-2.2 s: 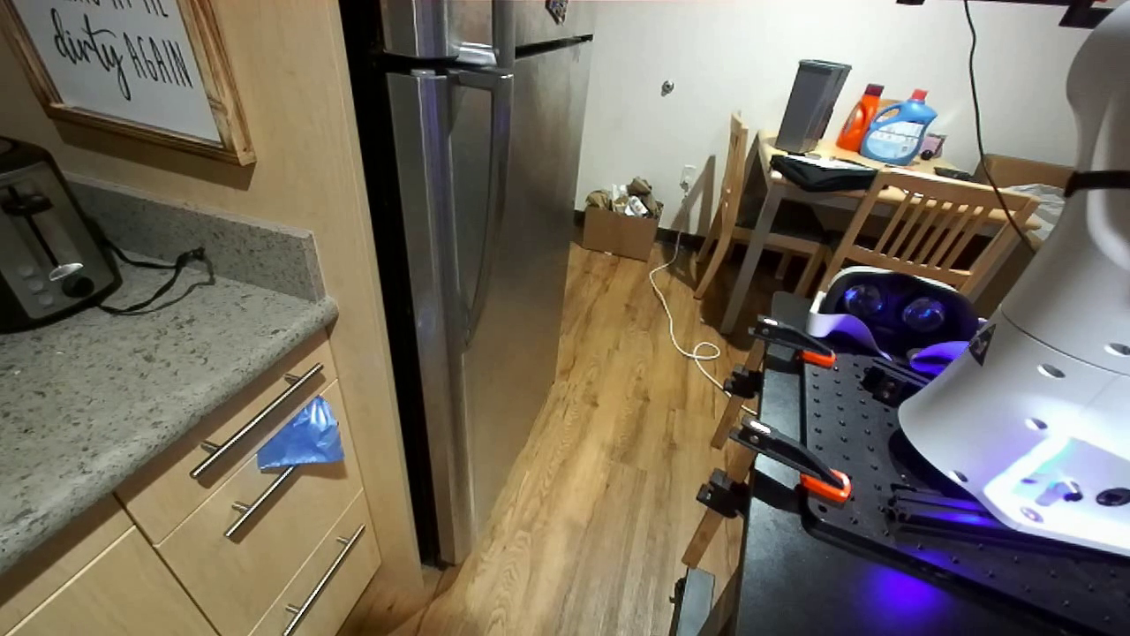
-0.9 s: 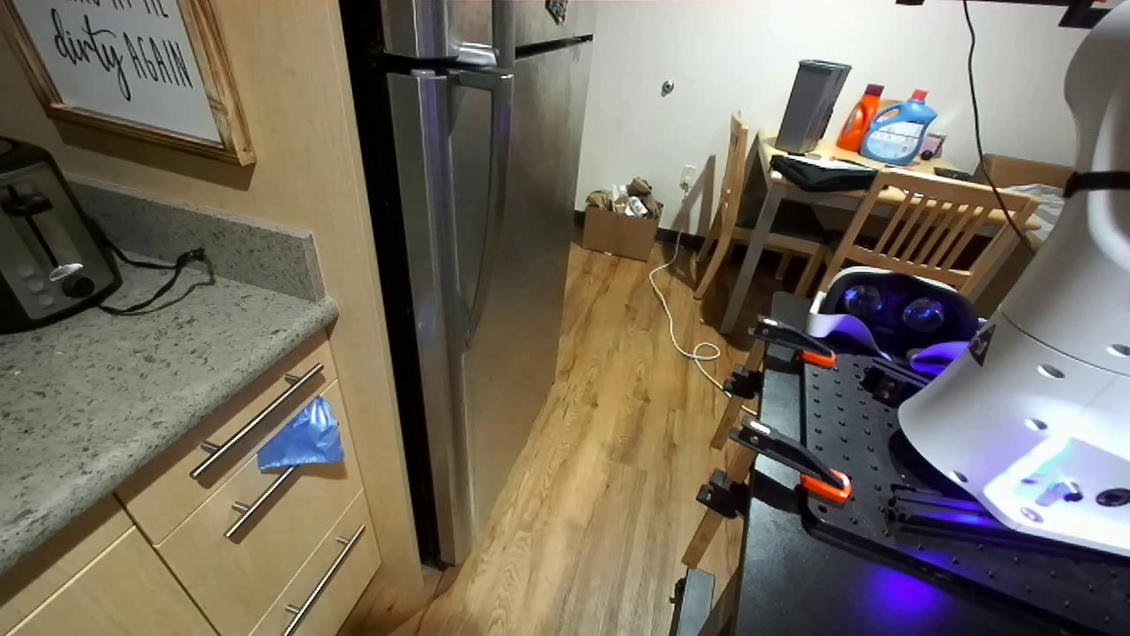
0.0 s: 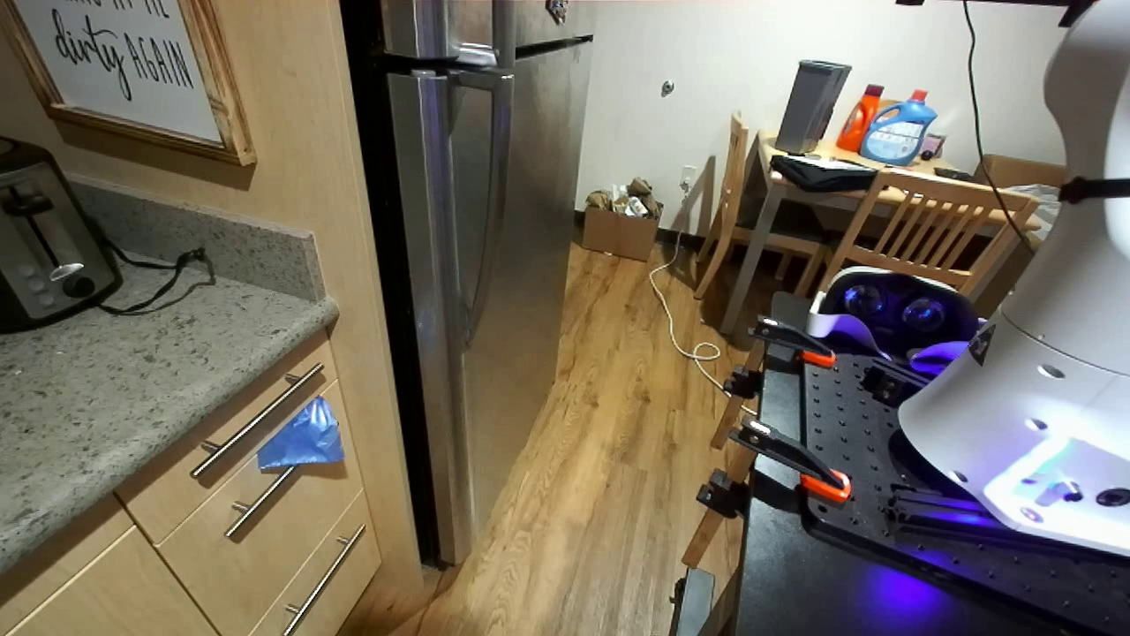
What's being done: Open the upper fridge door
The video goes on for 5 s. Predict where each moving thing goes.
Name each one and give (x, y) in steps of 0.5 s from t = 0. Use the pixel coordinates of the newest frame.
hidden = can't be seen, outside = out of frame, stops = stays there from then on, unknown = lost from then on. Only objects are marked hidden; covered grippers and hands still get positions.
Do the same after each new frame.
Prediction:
stainless steel freezer door: (482, 28) (482, 28) (482, 28) (483, 28) (485, 28) (494, 30) (517, 33) (534, 35) (543, 36) stops

